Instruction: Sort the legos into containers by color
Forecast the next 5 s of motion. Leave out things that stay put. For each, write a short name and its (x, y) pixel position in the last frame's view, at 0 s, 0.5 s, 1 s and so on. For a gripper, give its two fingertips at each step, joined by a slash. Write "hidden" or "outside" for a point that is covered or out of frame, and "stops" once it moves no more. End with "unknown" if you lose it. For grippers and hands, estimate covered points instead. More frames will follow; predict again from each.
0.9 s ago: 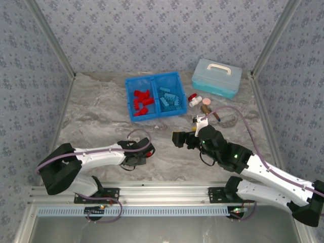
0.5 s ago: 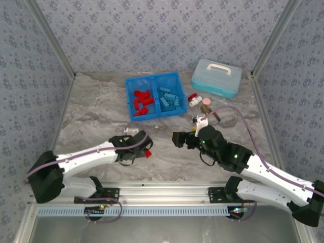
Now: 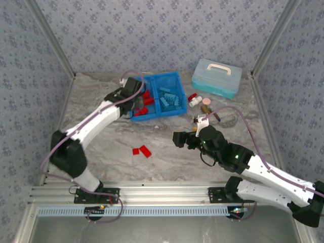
long red lego brick: (145, 151) (145, 151) (145, 151) (145, 151) (145, 151) (145, 151) (144, 144) hidden hidden hidden (139, 108)
robot's left gripper: (131, 101)/(137, 100) (142, 101)/(148, 101) (141, 97)/(149, 96) (138, 130)/(147, 127) (137, 149)/(149, 143) (140, 154)/(149, 150) (139, 151)/(144, 149) (132, 109)/(137, 107) (136, 92)/(140, 91) (135, 97)/(144, 96) (125, 100)/(135, 98)
robot's right gripper: (175, 132)/(192, 130) (180, 132)/(197, 130) (181, 132)/(198, 130) (177, 134)/(195, 131) (173, 136)/(191, 131) (176, 134)/(194, 131) (177, 133)/(195, 130) (178, 133)/(195, 131) (181, 133)/(198, 132) stops

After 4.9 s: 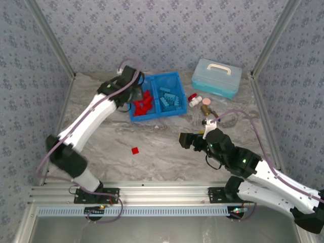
small square red lego brick: (135, 150) (135, 150) (135, 150) hidden hidden hidden (136, 93) (135, 95) stops
robot's left gripper: (128, 94)/(138, 92) (125, 140)/(135, 138) (130, 149)/(140, 146) (129, 153)/(137, 151) (129, 148)/(135, 147) (129, 96)/(134, 94) (130, 81)/(136, 81) (128, 82)/(137, 82) (104, 95)/(122, 91) (93, 124)/(113, 124) (86, 127)/(104, 124)
robot's right gripper: (182, 134)/(199, 133) (179, 132)/(196, 131) (178, 131)/(195, 131) (178, 132)/(196, 131) (179, 132)/(196, 131) (179, 132)/(196, 131) (183, 132)/(200, 132) (188, 131)/(205, 131) (212, 122)/(231, 127) (222, 117)/(240, 121) (217, 118)/(234, 119)

